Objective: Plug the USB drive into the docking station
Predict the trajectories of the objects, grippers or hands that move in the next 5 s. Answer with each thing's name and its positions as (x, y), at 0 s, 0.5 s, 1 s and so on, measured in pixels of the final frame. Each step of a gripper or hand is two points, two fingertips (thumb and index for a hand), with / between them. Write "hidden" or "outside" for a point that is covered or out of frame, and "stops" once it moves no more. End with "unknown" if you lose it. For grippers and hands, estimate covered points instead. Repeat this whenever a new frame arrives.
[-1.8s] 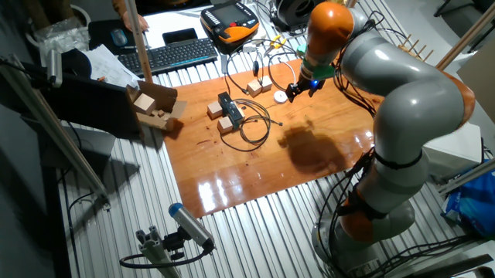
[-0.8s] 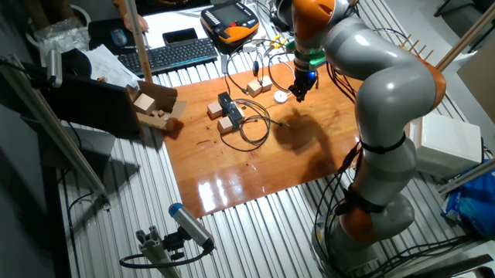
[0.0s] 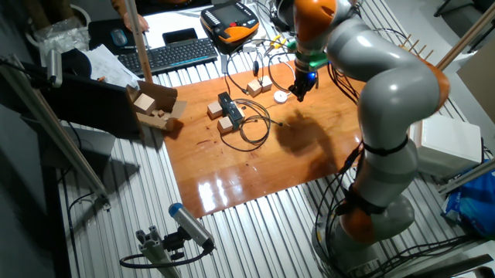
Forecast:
gripper: (299, 100)/(299, 100) (299, 101)/(299, 101) (299, 101)/(299, 101) (298, 100)/(298, 100) (283, 95)/(283, 95) (279, 90)/(279, 90) (279, 89)/(279, 89) (275, 88)/(279, 86) (266, 83)/(276, 80) (262, 83)/(272, 80) (260, 81)/(269, 77)

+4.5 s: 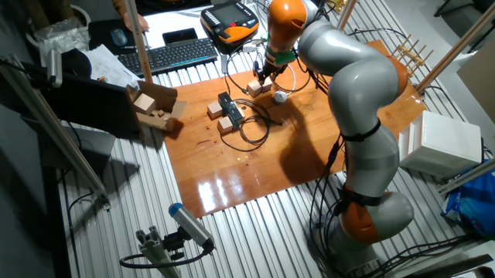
gripper: (262, 83)/(272, 80) (260, 81)/(269, 77) (257, 83)/(267, 80) (257, 84)/(266, 80) (256, 84)/(265, 81) (255, 82)/(264, 79) (255, 82)/(264, 79) (257, 82)/(262, 80) stops

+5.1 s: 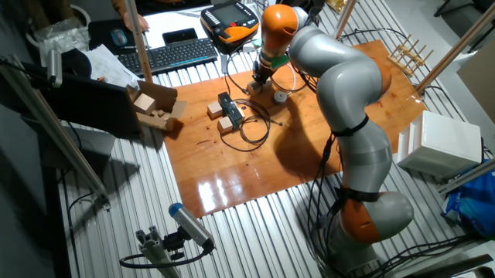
black USB plug with cable: (260, 83) (258, 79) (254, 79) (248, 86) (247, 92) (247, 92) (247, 92) (247, 92) (243, 92) (239, 100) (237, 103)
gripper: (260, 84)/(262, 83) (259, 81)/(260, 81) (253, 80)/(255, 80) (248, 85)/(250, 84) (246, 92)/(248, 91) (247, 91)/(248, 91) (247, 91)/(249, 91) (247, 91)/(249, 91) (243, 91)/(244, 90) (240, 98)/(242, 98) (238, 105)/(239, 104)

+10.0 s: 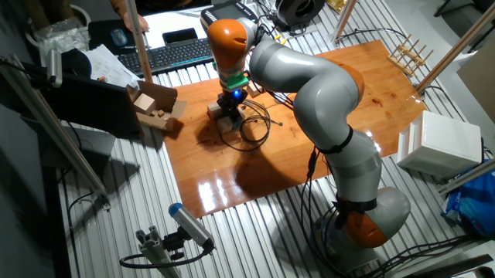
human hand: (148, 27)/(145, 32) (148, 27)/(145, 32) (148, 27)/(145, 32) (148, 27)/(145, 32) (148, 27)/(145, 32) (148, 27)/(145, 32) (147, 27)/(144, 32) (162, 21)/(159, 28) (193, 34)/(194, 42) (189, 40)/(187, 50) (199, 38)/(198, 49)
gripper: (232, 111)/(234, 111) (232, 112)/(234, 111) (232, 112)/(234, 111) (230, 112)/(236, 110) (230, 108)/(237, 106) (236, 99)/(242, 97) (248, 84)/(249, 84) (262, 77)/(262, 77) (273, 77)/(273, 77) stops

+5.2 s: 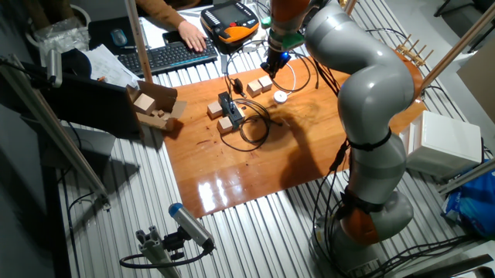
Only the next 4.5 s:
human hand: (205, 37)/(206, 48) (203, 35)/(203, 45) (163, 24)/(156, 34) (137, 25)/(129, 33) (126, 34)/(121, 40) (126, 34)/(121, 40) (152, 32)/(149, 38) (185, 30)/(183, 36) (144, 31)/(140, 38) (127, 34)/(122, 40)

